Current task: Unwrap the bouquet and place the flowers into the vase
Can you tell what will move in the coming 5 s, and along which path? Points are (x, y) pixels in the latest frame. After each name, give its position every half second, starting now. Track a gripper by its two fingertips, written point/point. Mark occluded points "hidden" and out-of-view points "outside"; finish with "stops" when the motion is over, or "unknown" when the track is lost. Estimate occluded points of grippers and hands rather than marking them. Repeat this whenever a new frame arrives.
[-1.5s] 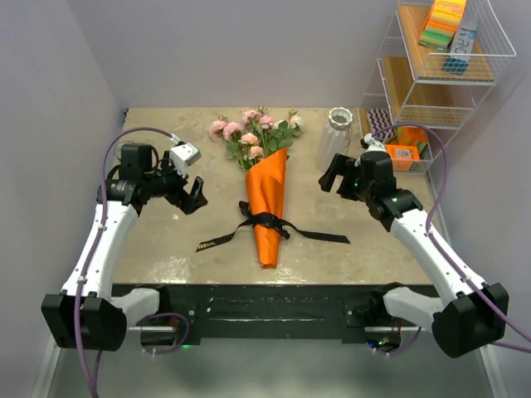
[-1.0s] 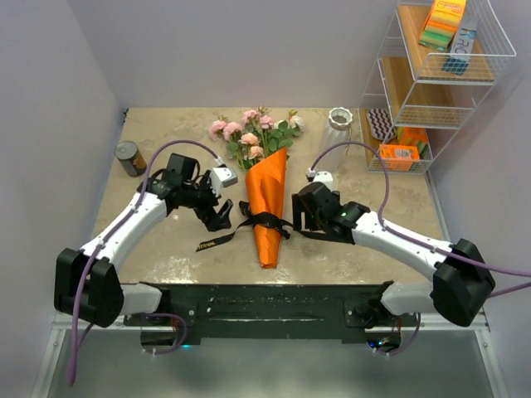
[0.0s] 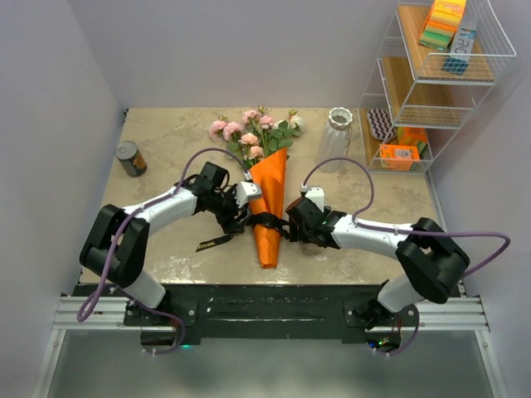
black ribbon: (267, 226) (267, 225) (267, 222) (264, 209) (267, 216) (270, 226) stops
robot's left gripper: (237, 215)/(244, 231) (241, 218)/(241, 218) (239, 216)/(239, 216) (213, 180)/(213, 180) (156, 186)/(156, 186) (146, 176)/(169, 192) (224, 165)/(236, 185) (245, 162)/(254, 178) (251, 173)/(254, 178) (254, 171)/(254, 171) (250, 128)/(254, 137)
robot's right gripper: (296, 233)/(318, 232) (290, 226)/(309, 223) (297, 224)/(297, 224) (314, 202)/(314, 202) (378, 195)/(378, 195) (386, 190)/(415, 206) (366, 173)/(397, 185) (353, 174)/(381, 182) (351, 171)/(377, 178) stops

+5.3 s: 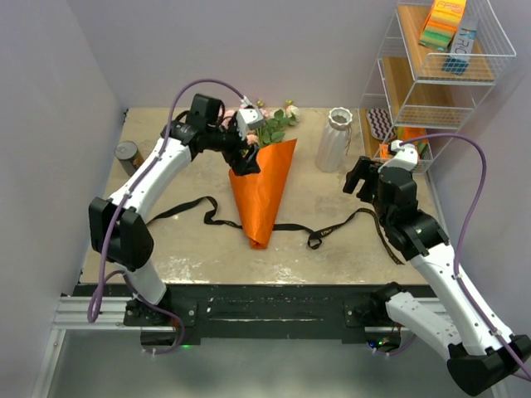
robot's left gripper: (248, 147)/(259, 169) (229, 155)/(238, 171) (237, 163)/(242, 179) (234, 173)/(236, 180) (235, 164)/(235, 167) (249, 157)/(249, 161) (226, 159)/(229, 170) (224, 166)/(225, 176) (224, 168)/(225, 175) (231, 177)/(231, 178) (235, 164)/(235, 164)
robot's right gripper: (349, 174)/(376, 180) (347, 175)/(373, 181) (346, 176)/(371, 181) (344, 176)/(368, 181) (343, 175)/(366, 180) (347, 174)/(370, 180) (348, 175)/(373, 180) (343, 175)/(368, 180) (341, 175)/(365, 180) (339, 175)/(362, 179) (337, 175)/(360, 180)

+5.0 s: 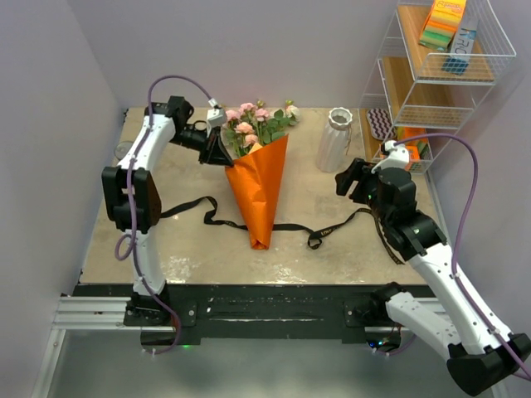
orange wrapping paper: (258, 186) (269, 197) (282, 199) (292, 201) (296, 203) (298, 205) (299, 207) (294, 208) (288, 209) (285, 209) (274, 209)
robot's left gripper: (235, 164)/(235, 164) (277, 167)/(278, 178) (299, 177)/(303, 193) (281, 170)/(291, 192) (291, 201)/(299, 226) (294, 200)/(303, 225) (290, 201)/(291, 203) (267, 177)/(268, 178) (211, 189)/(234, 207) (195, 174)/(223, 191) (212, 132)/(242, 153)
robot's right gripper: (337, 175)/(360, 180) (340, 175)/(365, 179) (350, 177)/(379, 183) (351, 176)/(380, 183) (356, 173)/(385, 180) (362, 172)/(391, 180) (359, 170)/(387, 176) (355, 168)/(382, 173) (352, 174)/(378, 178) (346, 172)/(373, 177) (337, 171)/(363, 175)

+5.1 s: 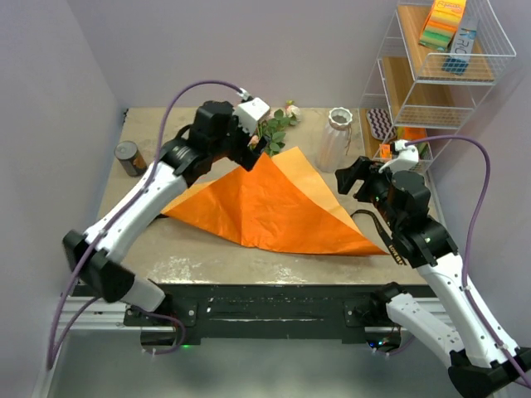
orange wrapping paper: (270, 209) (270, 209) (270, 209) (270, 208) (270, 209) (269, 214) (265, 217) (258, 226) (258, 240) (258, 247) (258, 247)
robot's left gripper: (234, 131)/(259, 152) (230, 155)/(249, 170) (230, 167)/(244, 178) (241, 174)/(241, 174) (254, 187)/(254, 190) (236, 249)/(233, 255) (235, 224)/(227, 249) (237, 142)/(249, 172) (208, 172)/(225, 184) (197, 186)/(214, 195) (197, 188)/(214, 197)
robot's right gripper: (337, 171)/(364, 174) (341, 171)/(368, 174) (341, 171)/(368, 174) (344, 171)/(370, 174) (344, 165)/(370, 168) (327, 165)/(352, 166) (284, 188)/(306, 183) (272, 234)/(293, 225) (264, 171)/(279, 168) (261, 171)/(270, 169) (262, 173)/(267, 172)

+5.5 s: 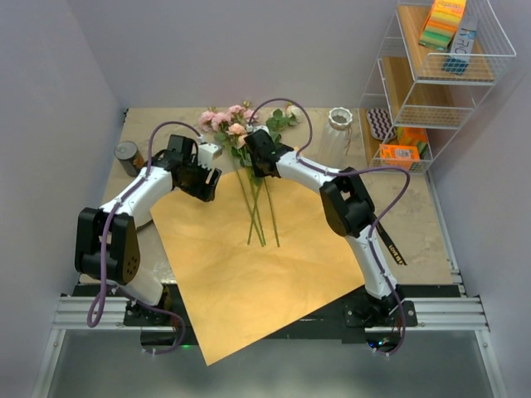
pink rose stem: (259, 160) (270, 168) (281, 176) (280, 182) (280, 182) (279, 175) (312, 77) (341, 21) (352, 18) (348, 40) (335, 65)
robot's left gripper: (196, 189)/(213, 198) (197, 189)/(213, 198) (195, 188)/(212, 197) (196, 186)/(212, 195) (196, 189)/(212, 197) (196, 188)/(211, 196) (194, 188)/(210, 195) (193, 186)/(208, 193) (192, 184)/(207, 192) (190, 185)/(205, 192) (187, 183)/(203, 190)
robot's right gripper: (262, 171)/(263, 171) (269, 157)/(270, 157) (287, 182)/(289, 182) (279, 191)/(290, 188) (274, 178)/(283, 175) (280, 168)/(281, 168) (288, 60)/(289, 59) outside (363, 1)/(365, 1) (361, 27)/(364, 27) (335, 82)/(358, 84)

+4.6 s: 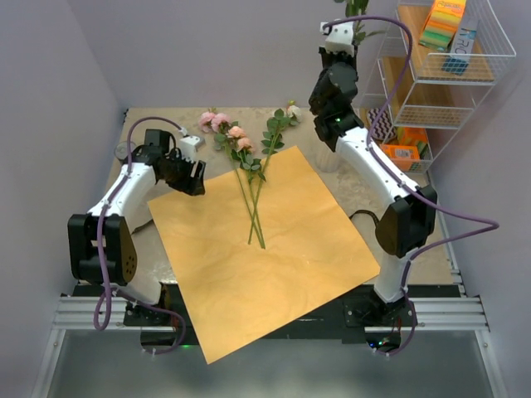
pink rose stem: (347, 46) (331, 73) (324, 74) (317, 75) (315, 75) (315, 75) (315, 75) (315, 75) (315, 75) (318, 73) (344, 74)
pale pink rose stem: (233, 163) (233, 163) (233, 163) (233, 163) (233, 163) (233, 163) (233, 163) (229, 165) (225, 166) (218, 113) (263, 39)
robot's left gripper: (189, 185)/(204, 192) (187, 182)/(203, 190) (187, 181)/(202, 188) (187, 182)/(202, 189) (187, 182)/(202, 189) (181, 181)/(197, 187) (180, 181)/(196, 186) (181, 182)/(196, 187) (177, 173)/(193, 179) (159, 160)/(175, 164) (163, 168)/(178, 172)
robot's right gripper: (350, 45)/(356, 46) (337, 93)/(363, 95) (321, 107)/(356, 109) (297, 180)/(321, 177) (241, 192)/(253, 186) (222, 173)/(234, 167) (227, 174)/(239, 169) (226, 172)/(232, 170) (232, 173)/(232, 173) (226, 132)/(226, 132) (258, 43)/(259, 42)

